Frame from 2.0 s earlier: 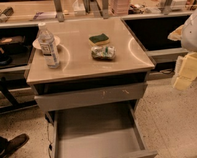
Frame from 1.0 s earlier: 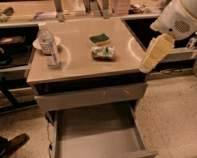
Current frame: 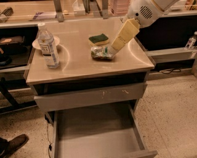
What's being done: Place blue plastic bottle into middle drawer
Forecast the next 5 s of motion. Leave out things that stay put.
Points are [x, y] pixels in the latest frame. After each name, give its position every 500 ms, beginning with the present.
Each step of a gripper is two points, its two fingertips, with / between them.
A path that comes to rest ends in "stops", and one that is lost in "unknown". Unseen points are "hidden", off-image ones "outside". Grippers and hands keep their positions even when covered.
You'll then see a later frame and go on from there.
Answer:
robot gripper with yellow fingers: [110, 52]/[115, 41] [99, 56]/[102, 45] [81, 58]/[85, 45] [73, 57]/[77, 44] [66, 55]/[69, 43] [63, 54]/[66, 42] [57, 52]/[60, 40] [50, 52]/[54, 40] [43, 53]/[47, 41] [41, 53]/[45, 41] [40, 51]/[43, 41]

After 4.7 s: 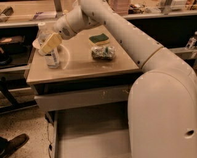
clear plastic tea bottle: [49, 47] [49, 46] [49, 46] [49, 46] [50, 48] [55, 53] [62, 66] [63, 69] [69, 86] [74, 102] [75, 103]
robot gripper with yellow fingers: [41, 53]/[44, 41] [40, 49]/[43, 41] [40, 48]/[42, 41] [40, 48]/[42, 42] [40, 49]/[42, 43] [44, 56]/[47, 49] [51, 69]/[53, 61] [51, 71]/[54, 64] [56, 88]/[59, 79] [61, 101]/[63, 93] [62, 103]/[64, 95]

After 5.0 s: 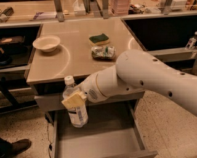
clear plastic tea bottle: [75, 103] [78, 112] [81, 116] [83, 118] [85, 123] [87, 127] [87, 131] [87, 134] [88, 134] [90, 132] [93, 128]
robot gripper with yellow fingers: [62, 103]/[64, 95] [66, 111]/[69, 102] [70, 114]/[74, 106] [73, 116]/[78, 108] [75, 120]/[82, 112] [78, 123]/[87, 116] [78, 127]/[88, 120] [79, 130]/[90, 124] [81, 129]/[92, 124] [83, 127]/[94, 122] [86, 124]/[97, 119]

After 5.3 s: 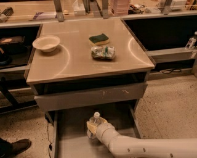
clear plastic tea bottle: [94, 126] [96, 125] [97, 125] [98, 124] [99, 123] [100, 123] [100, 123] [100, 124] stops
robot gripper with yellow fingers: [87, 122]/[99, 117] [89, 121]/[101, 116] [90, 121]/[103, 117] [91, 120]/[104, 117] [92, 118]/[105, 115] [92, 118]/[106, 116] [93, 118]/[106, 116] [93, 119]/[106, 117] [93, 119]/[106, 117] [93, 119]/[106, 117] [88, 121]/[111, 118]

